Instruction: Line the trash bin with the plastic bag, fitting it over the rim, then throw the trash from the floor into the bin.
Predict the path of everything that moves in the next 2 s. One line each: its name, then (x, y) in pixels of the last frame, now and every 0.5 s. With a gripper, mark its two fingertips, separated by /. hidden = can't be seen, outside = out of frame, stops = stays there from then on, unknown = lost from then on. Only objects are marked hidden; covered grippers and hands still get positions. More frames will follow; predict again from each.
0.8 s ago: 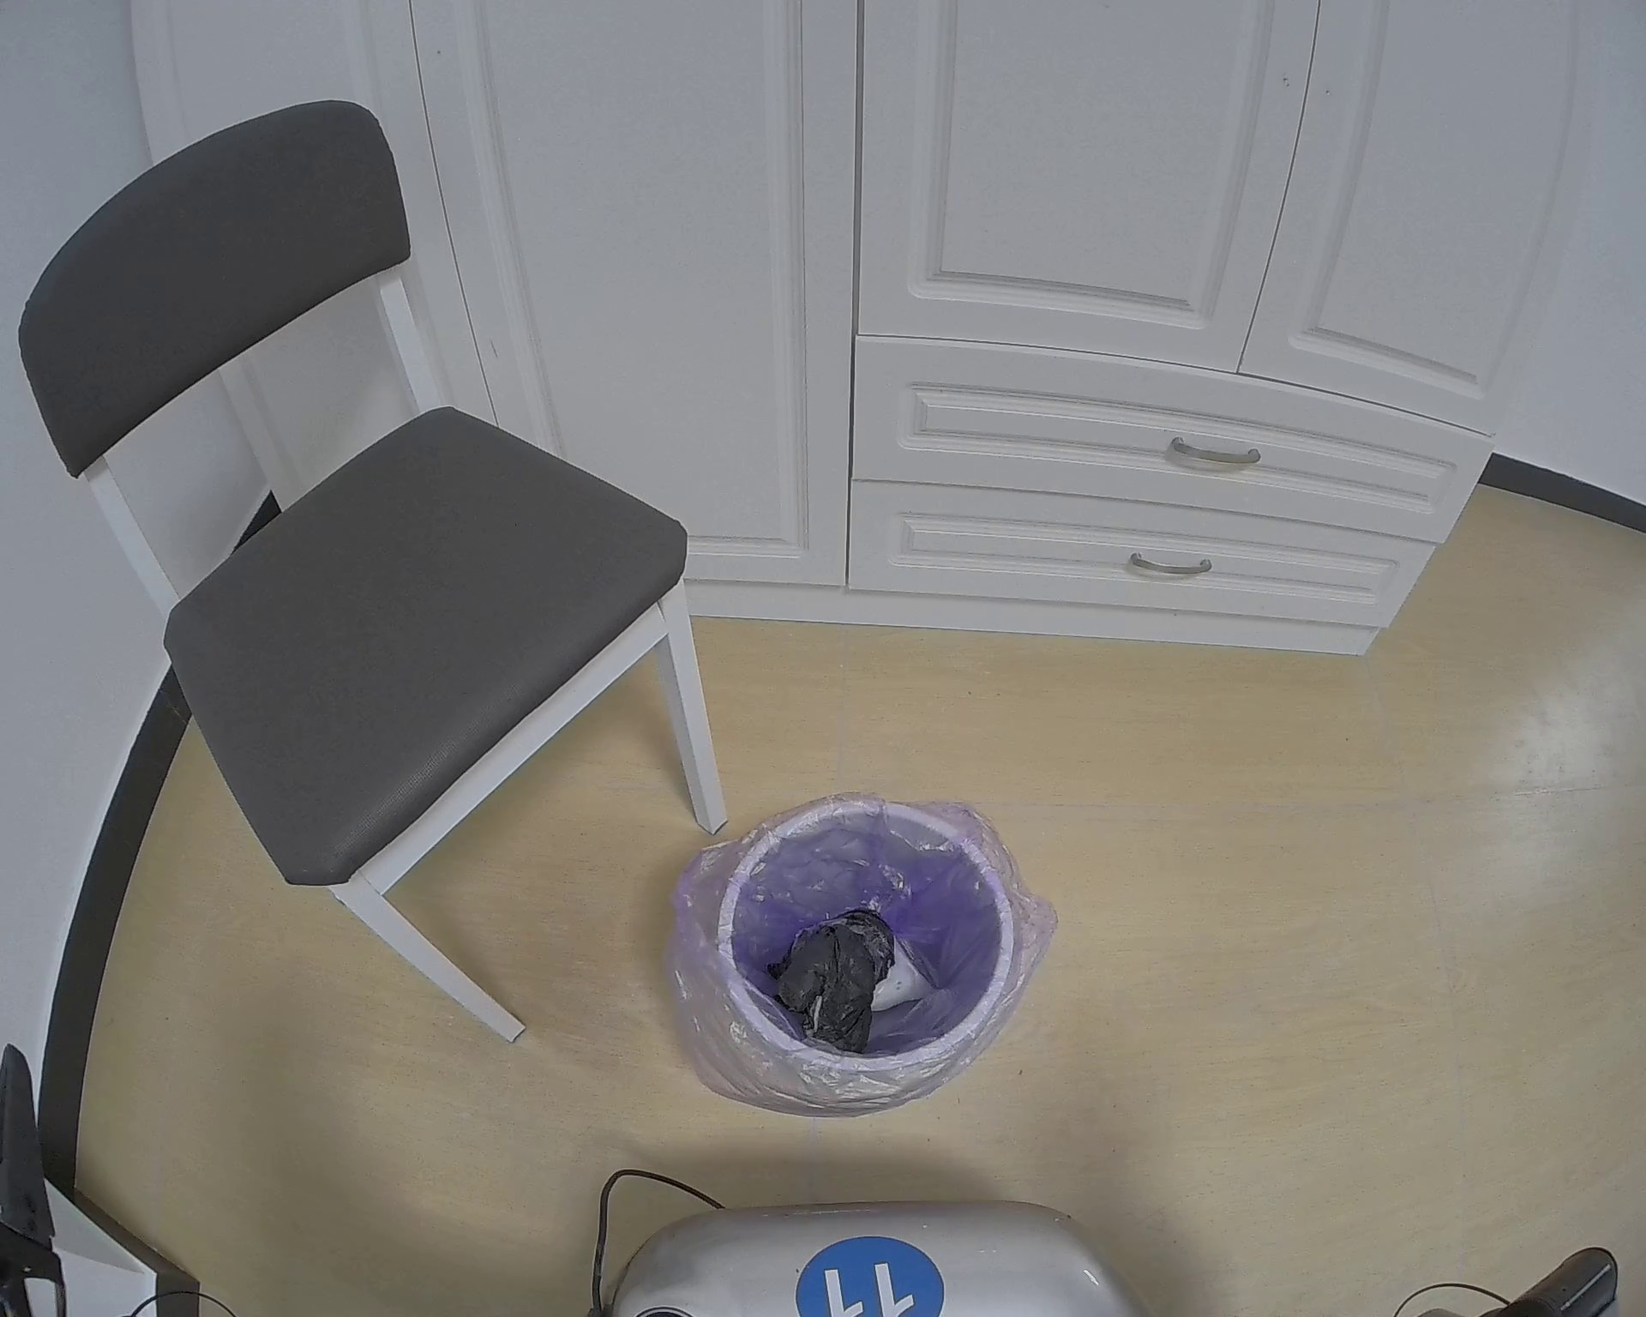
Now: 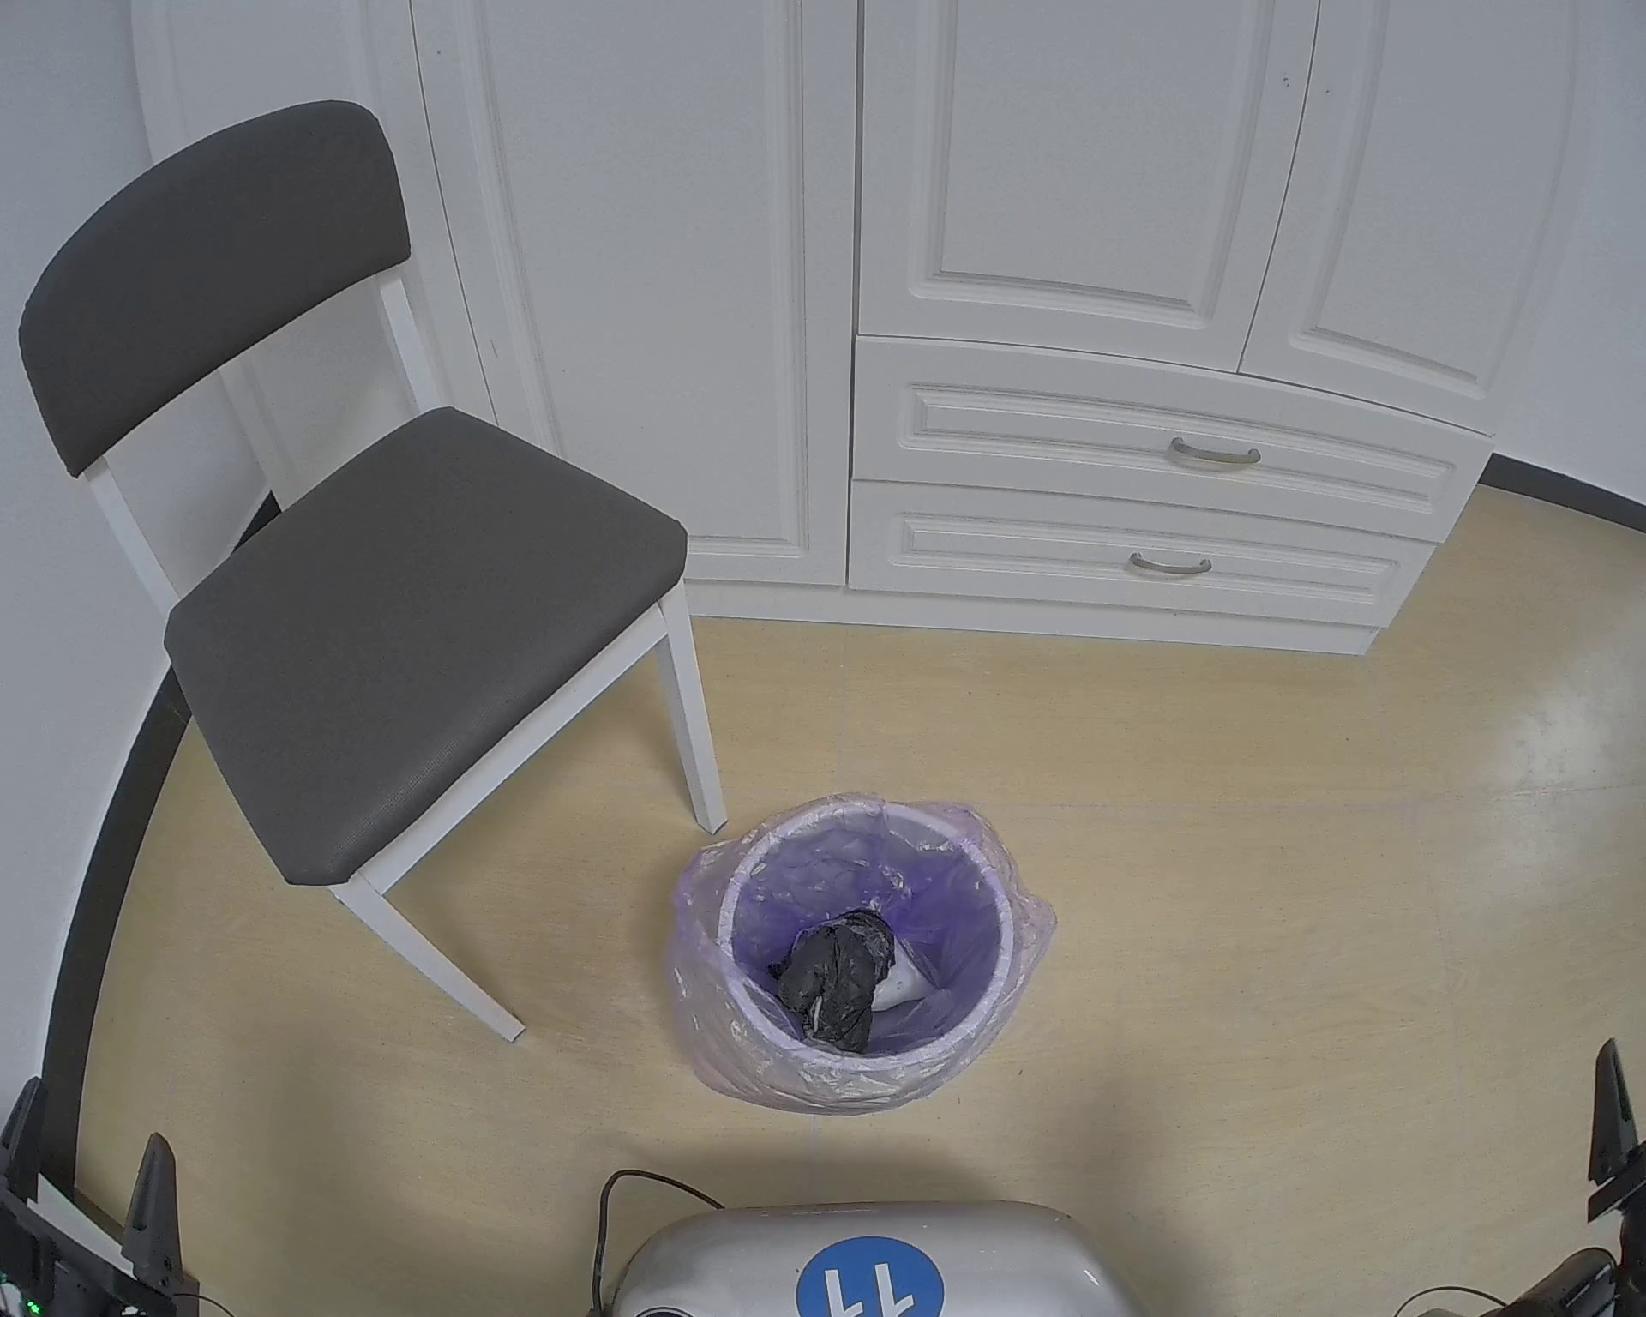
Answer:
robot's left gripper: (43, 1086)/(159, 1137) (86, 1112)/(211, 1183) stops
robot's right gripper: (1612, 1042)/outside (1568, 1083)/outside (1574, 1078)/outside (1572, 1079)/outside (1533, 1120)/(1620, 1062)

